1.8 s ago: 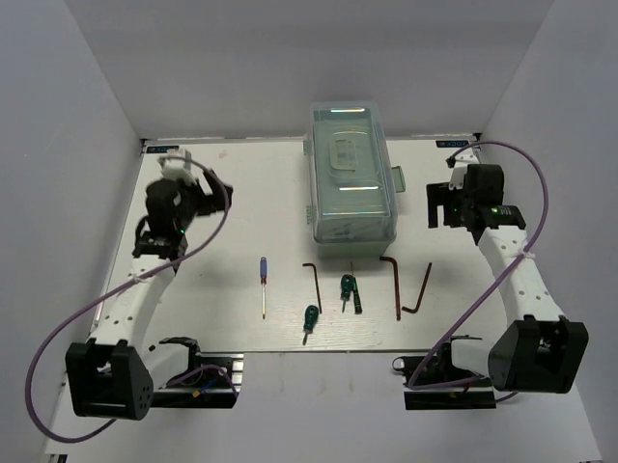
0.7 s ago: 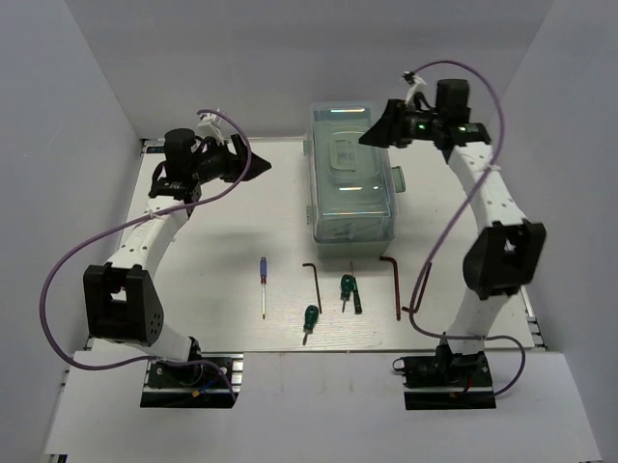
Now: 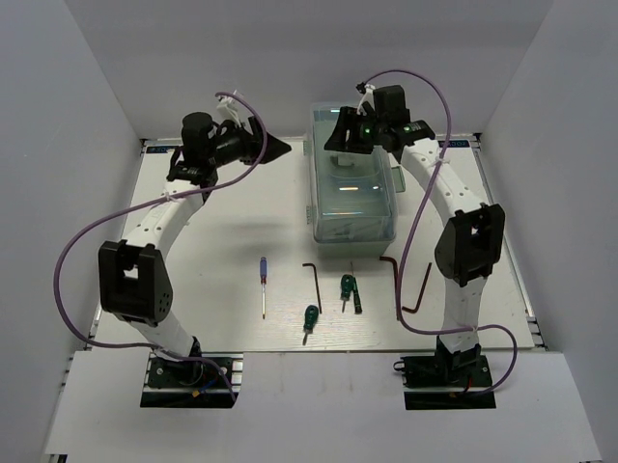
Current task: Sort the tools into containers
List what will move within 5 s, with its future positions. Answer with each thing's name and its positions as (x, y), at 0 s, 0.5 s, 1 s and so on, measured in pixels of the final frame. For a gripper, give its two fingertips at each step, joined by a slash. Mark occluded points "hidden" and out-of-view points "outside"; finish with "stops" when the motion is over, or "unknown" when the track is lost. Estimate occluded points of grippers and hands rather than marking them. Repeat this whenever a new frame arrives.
green toolbox with clear lid: (351, 179) (351, 179) (347, 180) (341, 180) (341, 180) (341, 180) (337, 180) stops
robot's left gripper: (276, 147)/(290, 147) (289, 110)/(302, 108) (309, 127)/(320, 123) (315, 143)/(328, 136) (295, 149)/(313, 141) (283, 133)/(301, 125) (289, 122)/(307, 116) (302, 132)/(318, 125) (305, 132)/(321, 124) (307, 140)/(321, 131) (310, 142)/(323, 133)
robot's right gripper: (326, 147)/(342, 149) (324, 158)/(340, 159) (323, 155)/(334, 159) (319, 147)/(326, 152) (322, 153)/(332, 156) (317, 155)/(330, 156) (315, 154)/(327, 157) (312, 151)/(321, 155) stops

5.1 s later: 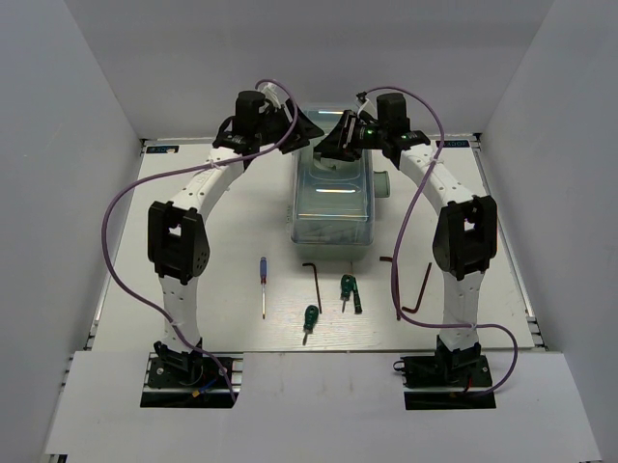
green toolbox with clear lid: (333, 180) (333, 180) (333, 180) (333, 180) (333, 180) (333, 180) (330, 172) (323, 169) (314, 175) (307, 179) (304, 179)
blue-handled screwdriver: (264, 287) (264, 287) (264, 287) (264, 287) (264, 287) (264, 287) (264, 287) (264, 287) (264, 287) (264, 311) (264, 327)
robot's left gripper: (310, 142)/(323, 133) (313, 141)/(325, 131) (315, 144)/(328, 135) (316, 147)/(328, 138) (330, 152)/(331, 151) (330, 152)/(332, 151) (323, 147)/(324, 146) (252, 154)/(253, 153) (213, 144)/(231, 128) (211, 192)/(221, 189) (231, 246)/(249, 245)
robot's right gripper: (314, 149)/(320, 154) (315, 149)/(320, 154) (312, 146)/(320, 155) (345, 154)/(354, 158) (389, 178)/(408, 183) (379, 184)/(391, 191) (384, 183)/(385, 184) (401, 173)/(402, 173) (414, 171)/(431, 177) (430, 259)/(438, 259) (415, 279)/(430, 280)

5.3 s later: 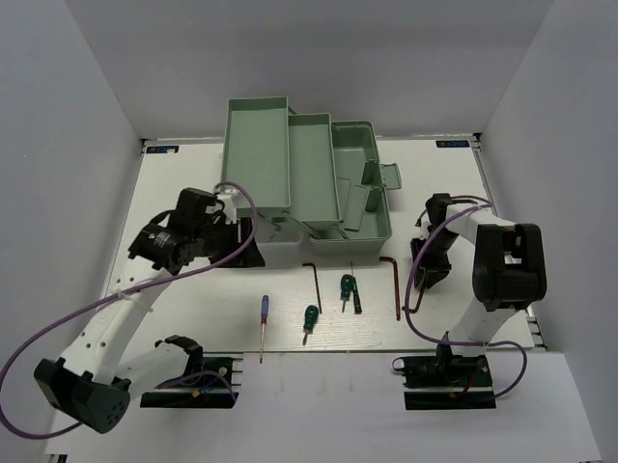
medium brown hex key: (421, 290) (424, 234) (384, 183) (352, 217) stops
small brown hex key: (316, 285) (316, 285) (316, 285) (316, 285) (316, 285) hidden hidden hidden hidden (335, 286) (347, 288)
thin black-green precision screwdriver: (355, 290) (355, 290) (355, 290) (355, 290) (355, 290) (355, 290) (355, 290) (355, 290) (355, 290) (366, 291) (376, 292)
robot's left gripper: (246, 262)/(265, 262) (295, 278)/(316, 284) (303, 271)/(326, 275) (310, 268)/(327, 269) (317, 274)/(332, 274) (303, 300)/(320, 302) (309, 294)/(322, 296) (317, 292)/(317, 292) (329, 286)/(329, 286) (343, 270)/(343, 270) (333, 279)/(345, 284)
robot's right gripper: (417, 286)/(428, 287) (425, 246)/(425, 246) (380, 180)/(380, 180) (365, 191)/(384, 192) (382, 209)/(402, 214) (382, 214)/(402, 219) (383, 221)/(402, 227) (387, 222)/(405, 228) (393, 226)/(412, 231) (397, 236)/(417, 240) (397, 241)/(418, 245)

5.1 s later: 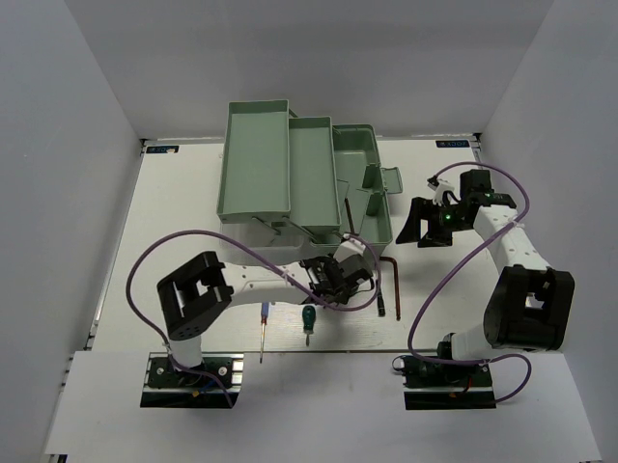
small brown hex key: (350, 288) (348, 286) (335, 285) (333, 285) (334, 285) (327, 289) (320, 287) (336, 261) (367, 217) (350, 229) (346, 229)
robot's left gripper: (332, 284)/(343, 289) (336, 281)/(347, 286) (331, 271)/(343, 275) (327, 283)/(337, 287) (338, 283)/(340, 284) (330, 287)/(330, 287) (321, 282)/(321, 282) (345, 266)/(345, 266) (373, 206)/(373, 206) (349, 194)/(364, 197) (317, 196)/(337, 200)
robot's right gripper: (397, 241)/(418, 245) (397, 245)/(417, 249) (397, 248)/(417, 252) (397, 249)/(417, 254) (397, 249)/(417, 254) (397, 254)/(417, 259) (397, 255)/(418, 260) (409, 259)/(409, 259) (406, 268)/(421, 268) (394, 278)/(410, 277) (389, 273)/(399, 272)

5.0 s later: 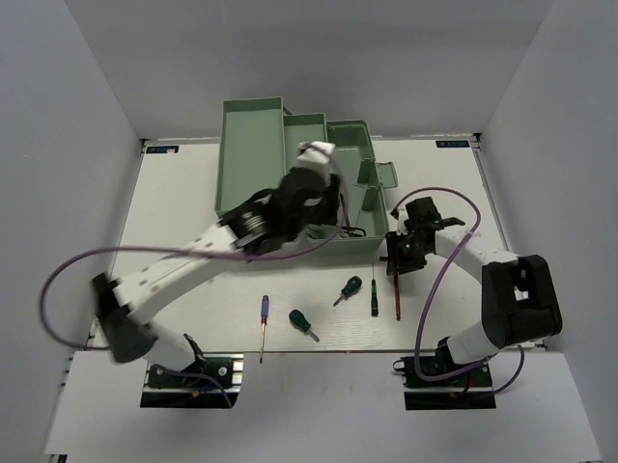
small brown hex key: (346, 229) (344, 226) (344, 226) (344, 226) (346, 217) (346, 208) (345, 207) (344, 207) (342, 205) stops
large brown hex key: (395, 285) (398, 285) (407, 285) (398, 249) (361, 205) (340, 197) (339, 198) (339, 197) (337, 195) stops
blue-handled screwdriver: (264, 327) (264, 327) (264, 327) (264, 327) (265, 327) (272, 317) (299, 267) (312, 195) (297, 168) (287, 175) (285, 175)
thin black-green precision screwdriver: (374, 292) (374, 292) (374, 292) (374, 292) (374, 292) (374, 292) (374, 292) (374, 292) (374, 292) (374, 292) (375, 273)
robot's left gripper: (317, 196)/(337, 200) (262, 257)/(284, 258) (253, 302)/(275, 302) (248, 316)/(274, 317) (255, 313)/(279, 312) (267, 309)/(271, 309) (309, 237)/(313, 238) (315, 164)/(320, 163) (293, 145)/(311, 144) (277, 161)/(298, 161) (269, 221)/(288, 224)
robot's right gripper: (389, 273)/(399, 272) (391, 271)/(400, 272) (400, 271)/(400, 271) (403, 232)/(403, 232) (348, 181)/(356, 180) (371, 200)/(371, 200) (382, 287)/(395, 282) (377, 295)/(391, 289) (372, 293)/(387, 289) (371, 296)/(383, 292) (380, 298)/(380, 298)

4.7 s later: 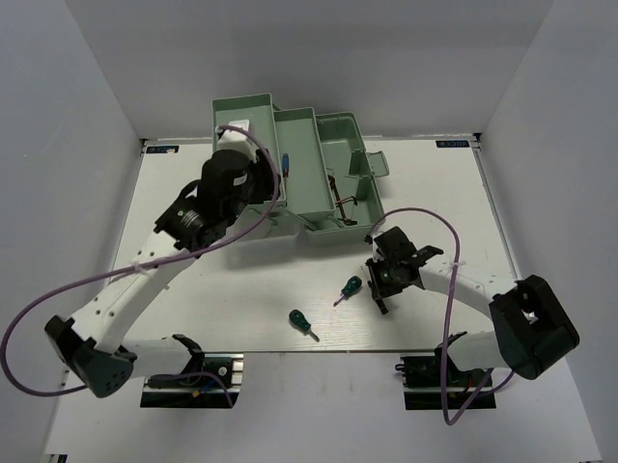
stubby green flathead screwdriver: (302, 324) (302, 324) (302, 324) (302, 324) (306, 321) (331, 295) (329, 241) hidden (242, 166) stops
stubby green Phillips screwdriver: (350, 288) (350, 288) (350, 288) (350, 288) (350, 288) (350, 288) (350, 288) (350, 288) (350, 288) (348, 293) (332, 244)
thin black-green precision screwdriver: (375, 292) (375, 259) (312, 176) (307, 184) (318, 186) (318, 186) hidden (318, 186) stops
robot's left gripper: (258, 177)/(279, 176) (260, 274)/(283, 278) (267, 307)/(294, 306) (278, 324)/(305, 311) (293, 330)/(315, 320) (304, 322)/(313, 319) (321, 230)/(332, 229) (241, 150)/(251, 146) (232, 159)/(254, 152) (189, 171)/(217, 159) (171, 237)/(194, 218)
robot's right gripper: (375, 296)/(377, 295) (374, 260)/(375, 259) (313, 181)/(314, 181) (297, 186)/(320, 177) (352, 202)/(362, 198) (363, 231)/(382, 225) (375, 286)/(377, 275) (377, 306)/(366, 279) (363, 299)/(349, 275) (356, 296)/(349, 286) (344, 265)/(338, 252)

